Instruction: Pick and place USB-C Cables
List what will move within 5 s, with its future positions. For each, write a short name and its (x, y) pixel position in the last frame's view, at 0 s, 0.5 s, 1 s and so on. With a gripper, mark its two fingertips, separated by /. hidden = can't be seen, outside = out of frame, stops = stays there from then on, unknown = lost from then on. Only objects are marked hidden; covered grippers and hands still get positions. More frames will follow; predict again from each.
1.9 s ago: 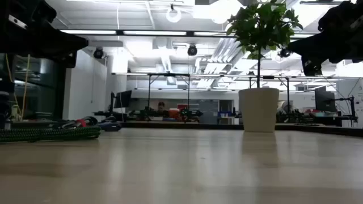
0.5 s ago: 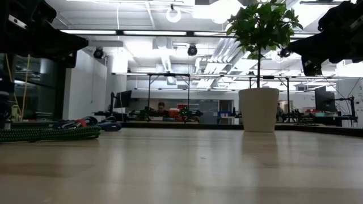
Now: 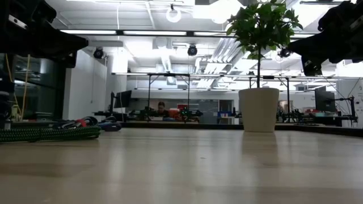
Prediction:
robot's right gripper: (288, 47)/(288, 47) (288, 47)/(288, 47) (288, 47)/(288, 47) (288, 47)/(288, 47) (288, 47)/(288, 47) (288, 47)/(288, 47) (288, 47)/(288, 47) (288, 47)/(288, 47) (288, 47)/(288, 47) (288, 47)/(288, 47) outside

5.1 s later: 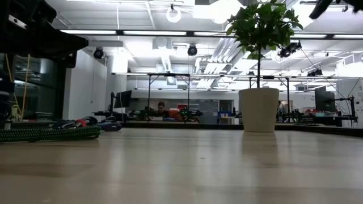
robot's left gripper: (91, 44)/(91, 44) (91, 44)/(91, 44) (91, 44)/(91, 44) (91, 44)/(91, 44) (91, 44)/(91, 44) (99, 42)/(96, 37) (108, 55)/(113, 49) (104, 83)/(113, 83) (101, 105)/(109, 106) (96, 115)/(105, 117) (98, 123)/(107, 125)
robot's right gripper: outside outside outside outside (227, 3)/(226, 16) outside/(225, 13) stops

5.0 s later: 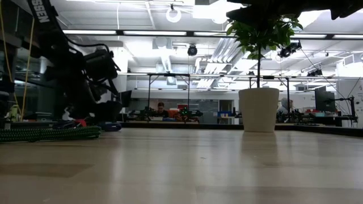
blue-grey bundled cable: (98, 124) (98, 124) (105, 103) (111, 70) (108, 6) (121, 8) (146, 7) (151, 8) stops
robot's left gripper: (98, 123)/(107, 125) (98, 125)/(105, 127) (101, 124)/(101, 124) (124, 69)/(124, 69) (118, 2)/(118, 2) (131, 9)/(131, 9) (153, 11)/(153, 11) (159, 6)/(159, 5) stops
robot's right gripper: outside/(226, 14) outside/(226, 14) outside/(226, 14) outside/(226, 14) outside/(226, 13) (204, 2)/(206, 17) outside/(165, 9) outside/(162, 5) outside outside outside/(160, 6)

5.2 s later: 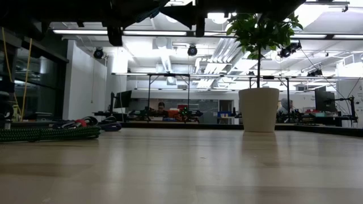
blue-grey bundled cable: (154, 7) (132, 6) (111, 8) hidden hidden hidden hidden hidden hidden hidden hidden
robot's left gripper: (159, 8)/(159, 8) (120, 7)/(120, 7) outside outside outside outside outside outside outside outside outside
robot's right gripper: outside/(161, 10) outside/(188, 12) outside/(194, 9) outside/(194, 9) outside/(194, 12) outside/(194, 16) stops

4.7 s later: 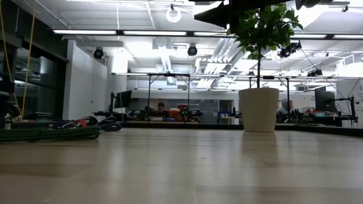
robot's left gripper: outside outside (118, 22)/(116, 15) (119, 22)/(118, 15) (115, 47)/(118, 43) (89, 96)/(101, 94) (73, 116)/(83, 119) (74, 123)/(83, 127) (73, 127)/(81, 131) (76, 129)/(76, 130) (77, 128)/(77, 128)
robot's right gripper: outside/(194, 16) outside/(195, 17) (189, 1)/(195, 18) (189, 3)/(195, 19) (189, 5)/(195, 21) (189, 7)/(195, 23) stops

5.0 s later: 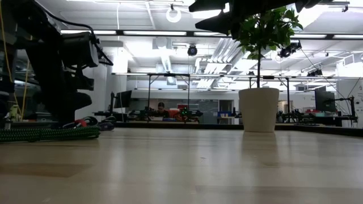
dark purple bundled cable: (84, 126) (98, 89) (112, 57) (123, 17) hidden hidden hidden hidden hidden hidden hidden
robot's left gripper: (77, 128)/(77, 128) (95, 92)/(95, 92) (113, 54)/(113, 54) (121, 27)/(121, 27) outside outside outside outside outside outside outside

